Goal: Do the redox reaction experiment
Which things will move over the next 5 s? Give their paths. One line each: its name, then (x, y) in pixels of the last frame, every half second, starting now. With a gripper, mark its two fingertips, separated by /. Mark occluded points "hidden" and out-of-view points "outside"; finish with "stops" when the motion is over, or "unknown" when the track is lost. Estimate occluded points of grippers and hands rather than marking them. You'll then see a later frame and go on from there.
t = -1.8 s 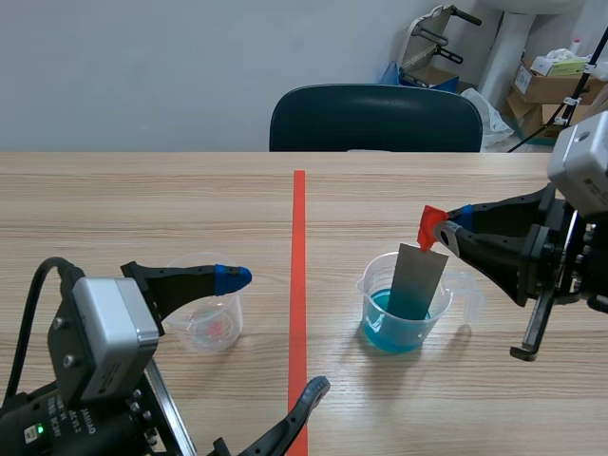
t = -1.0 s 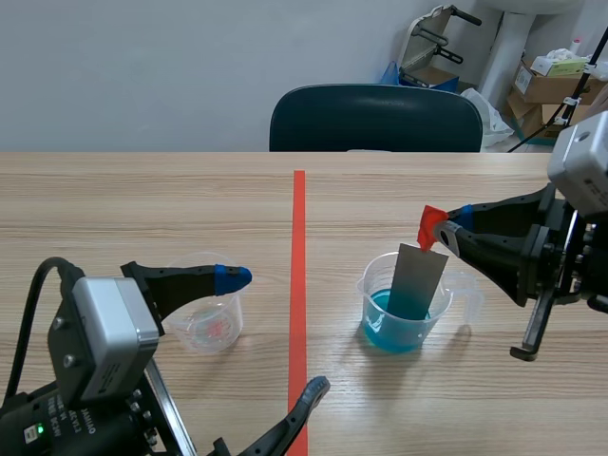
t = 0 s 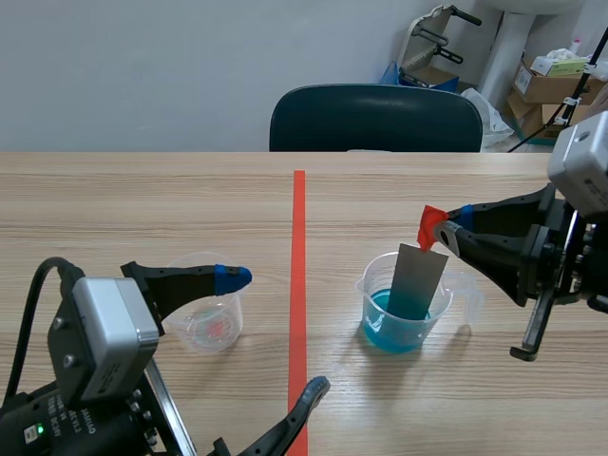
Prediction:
metal strip with red tape tab: (417, 274) (417, 274) (422, 256) (428, 216) (426, 180) (431, 156) (436, 143) stops
robot's right gripper: (445, 224)/(446, 223) (445, 224)/(446, 223) (445, 225)/(446, 223) (460, 154)/(461, 152) (459, 103)/(460, 101) (471, 54)/(472, 52) (475, 36)/(477, 34) stops

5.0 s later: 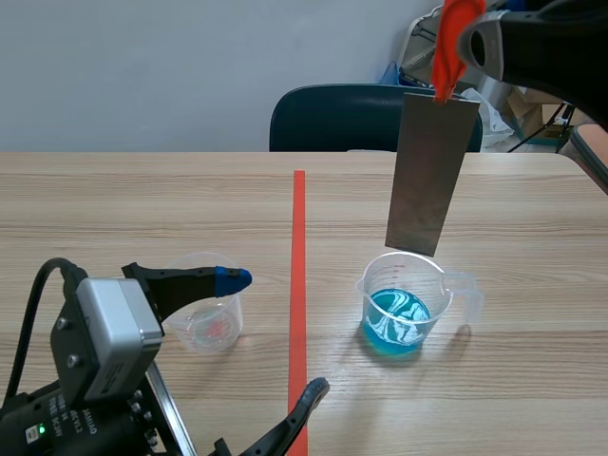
robot's left gripper: (245, 284)/(313, 374) (245, 284)/(313, 374) (245, 284)/(313, 374) (245, 284)/(313, 374) (246, 286)/(312, 371) (275, 307)/(275, 307) (299, 256)/(299, 256) (357, 251)/(357, 251) (361, 253)/(361, 253) (376, 250)/(376, 250) (382, 245)/(382, 245)

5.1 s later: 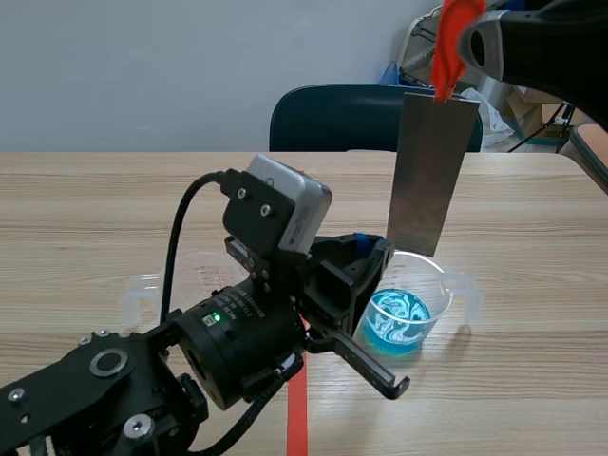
robot's left gripper: (381, 247)/(381, 247) (243, 242)/(281, 275) (116, 274)/(188, 370) outside/(67, 411) outside stops

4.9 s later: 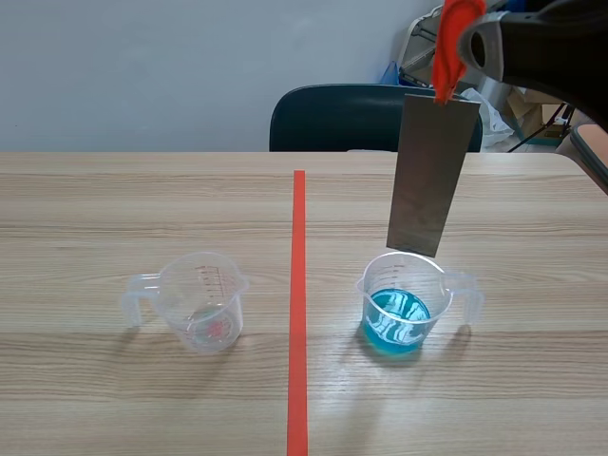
metal strip with red tape tab: (437, 144) (408, 138) (305, 111) (212, 116) (155, 139) (144, 157) (138, 168) (138, 168) (138, 168) (158, 202) (177, 236)
robot's right gripper: (475, 38)/(477, 36) (440, 34)/(441, 32) outside outside (117, 47)/(119, 45) (105, 65)/(106, 63) (105, 65)/(106, 63) (105, 65)/(106, 63) (105, 65)/(106, 63) (115, 77)/(117, 76) (154, 152)/(155, 151)

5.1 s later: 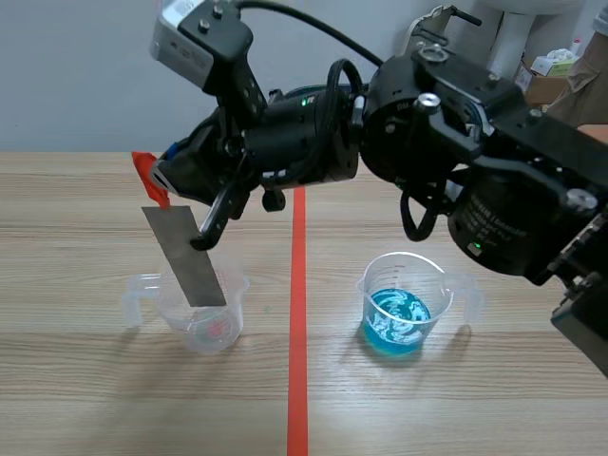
metal strip with red tape tab: (181, 243) (188, 260) (184, 261) (184, 261) (187, 262) (184, 272) (166, 291) (151, 307) stops
robot's right gripper: (161, 171)/(162, 169) (165, 203)/(166, 202) (163, 207)/(164, 205) (163, 207)/(164, 205) (161, 211)/(162, 210) (174, 227)/(178, 221) (173, 230)/(176, 224) (128, 270)/(171, 191) stops

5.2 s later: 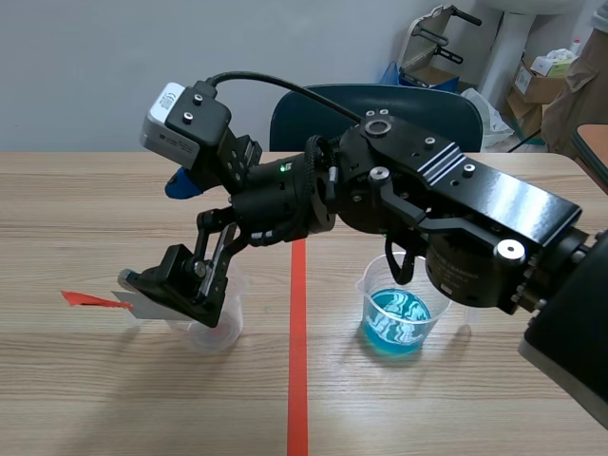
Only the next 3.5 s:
robot's left gripper: outside outside outside outside outside outside outside outside/(11, 212)
robot's right gripper: (128, 270)/(171, 191) (128, 270)/(171, 191) (128, 270)/(171, 191) (128, 270)/(172, 191) (122, 266)/(168, 187) (158, 211)/(213, 143) (269, 137)/(343, 79) (401, 184)/(491, 134)

